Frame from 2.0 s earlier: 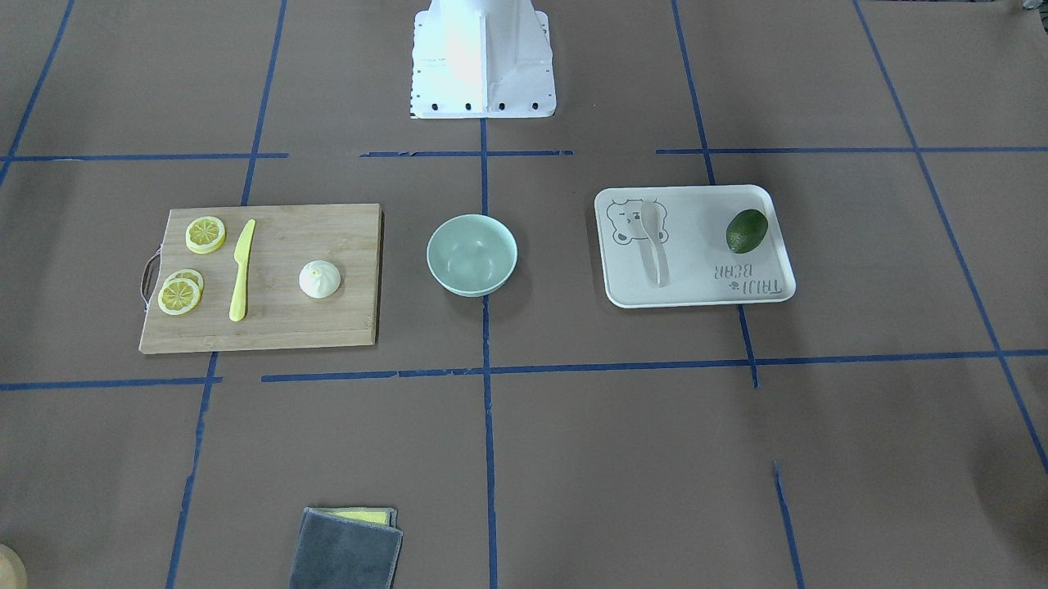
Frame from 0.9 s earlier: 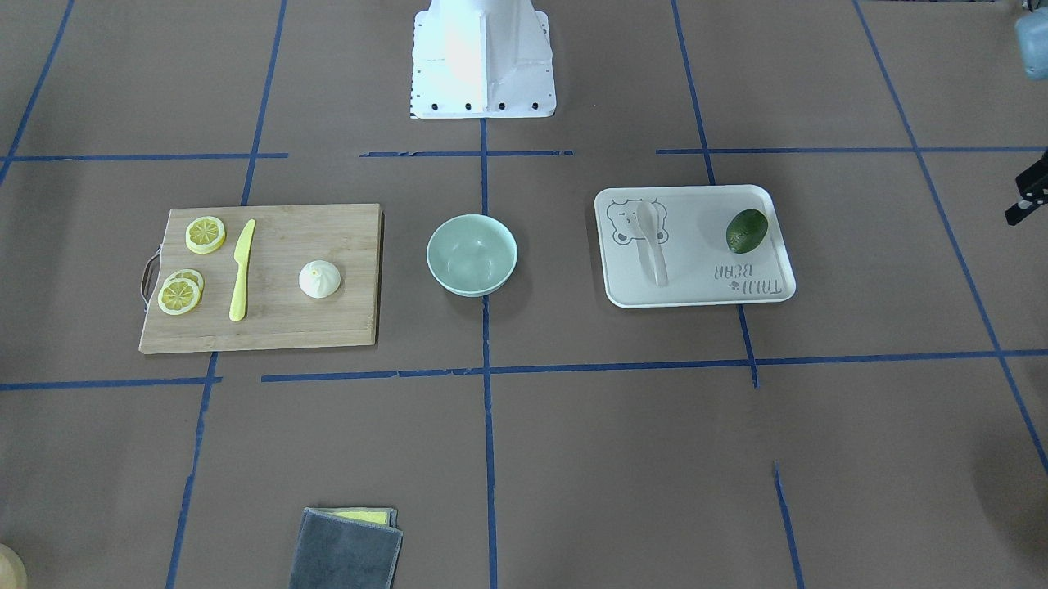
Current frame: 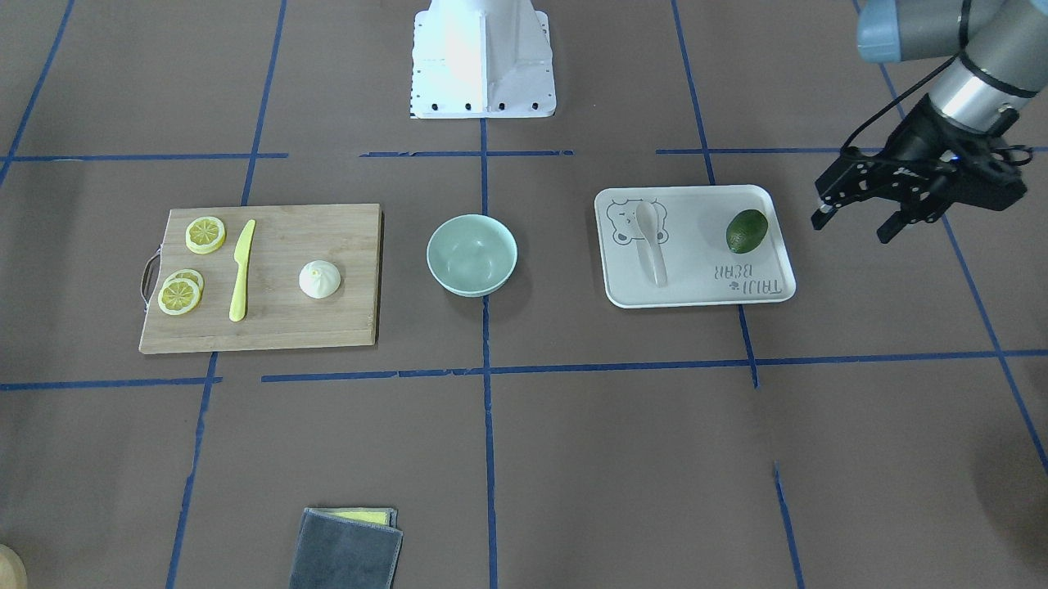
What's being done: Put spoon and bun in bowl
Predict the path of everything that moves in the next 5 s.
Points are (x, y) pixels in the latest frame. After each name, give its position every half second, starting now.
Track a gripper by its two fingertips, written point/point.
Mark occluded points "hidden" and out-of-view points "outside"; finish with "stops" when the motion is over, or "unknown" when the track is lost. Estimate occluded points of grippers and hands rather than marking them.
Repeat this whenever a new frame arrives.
white spoon: (653, 239) (653, 239) (653, 239) (653, 239) (653, 239) (654, 238) (657, 236) (657, 241) (601, 238) (537, 234) (498, 239)
robot's left gripper: (834, 245)/(774, 236) (728, 259)/(677, 260) (692, 260)/(648, 263) (679, 261)/(642, 264) (675, 262)/(643, 264) (667, 264)/(651, 265) (664, 261)/(654, 261) (671, 265)/(661, 266) (608, 274)/(598, 277) (549, 267)/(540, 271) (509, 258)/(500, 261)
robot's right gripper: outside outside outside outside outside outside outside outside (116, 257)/(50, 267) (232, 260)/(171, 266) (305, 257)/(246, 264)

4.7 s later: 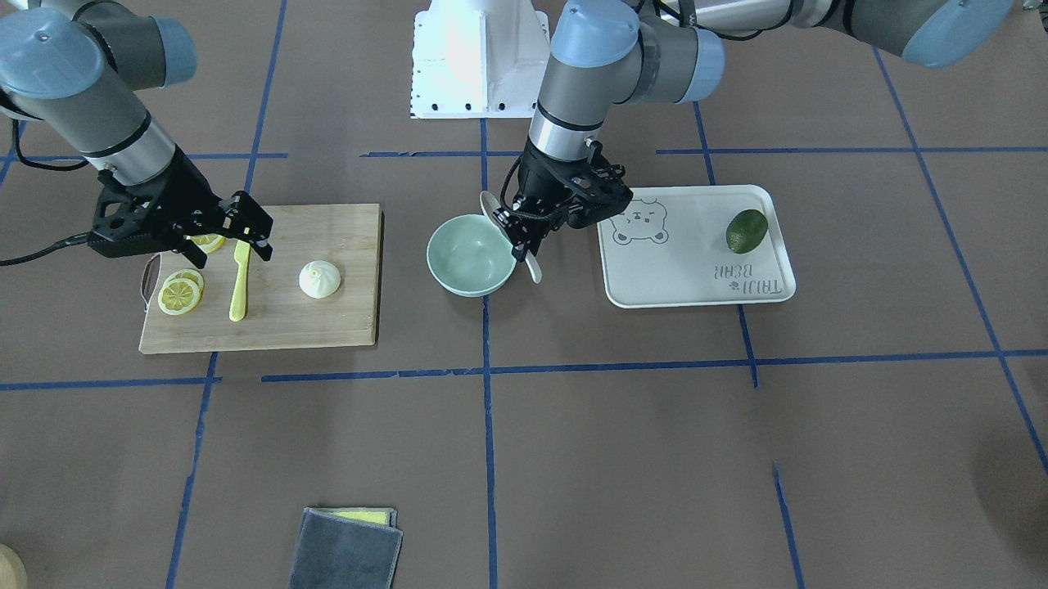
white spoon: (509, 232) (490, 244) (482, 253) (483, 260) (484, 268) stops
white round bun: (319, 278) (319, 278) (319, 278) (319, 278) (319, 278) (321, 274) (324, 267) (345, 261) (391, 254) (422, 253) (447, 255)
robot's left gripper: (530, 259)/(520, 262) (501, 265)/(492, 268) (502, 275)/(493, 279) (521, 271)/(483, 286) (532, 267)/(483, 284) (539, 263)/(488, 281) (543, 258)/(492, 276) (588, 251)/(534, 270) (712, 249)/(651, 266) (809, 246)/(743, 261) (858, 251)/(787, 264)
robot's right gripper: (266, 257)/(205, 264) (321, 259)/(262, 266) (333, 266)/(275, 272) (345, 279)/(287, 284) (342, 290)/(292, 293) (331, 291)/(309, 292) (321, 288)/(318, 288) (327, 266)/(324, 266) (373, 261)/(370, 261) (452, 267)/(450, 267) (477, 260)/(457, 261)

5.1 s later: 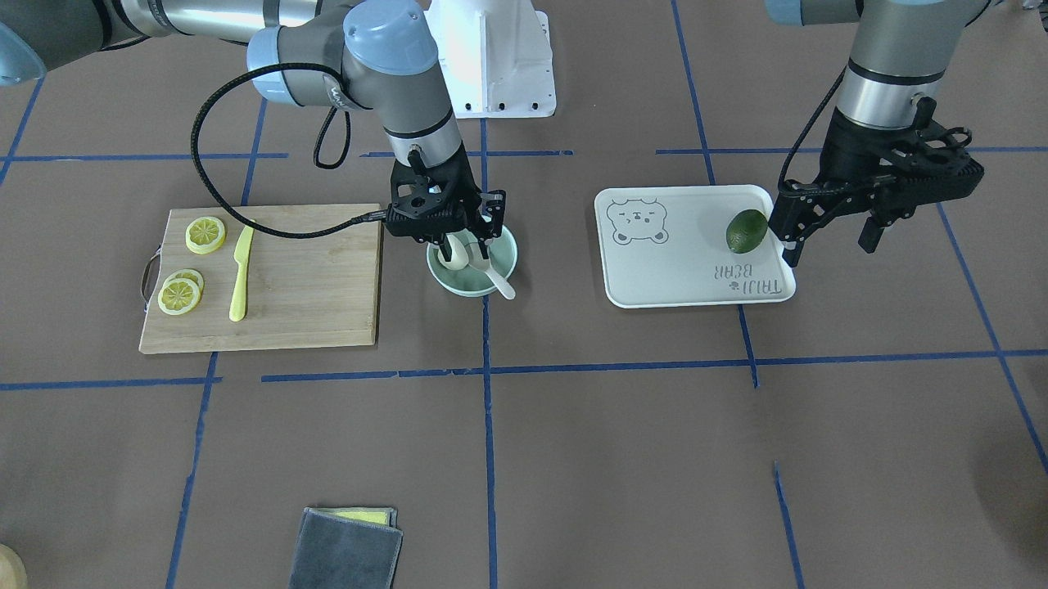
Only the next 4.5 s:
robot's left gripper: (864, 252)/(793, 264) (932, 250)/(854, 259) outside/(981, 216) outside outside outside outside stops
robot's right gripper: (482, 257)/(452, 260) (455, 248)/(390, 252) (295, 259)/(219, 268) (82, 269)/outside outside outside outside outside outside outside

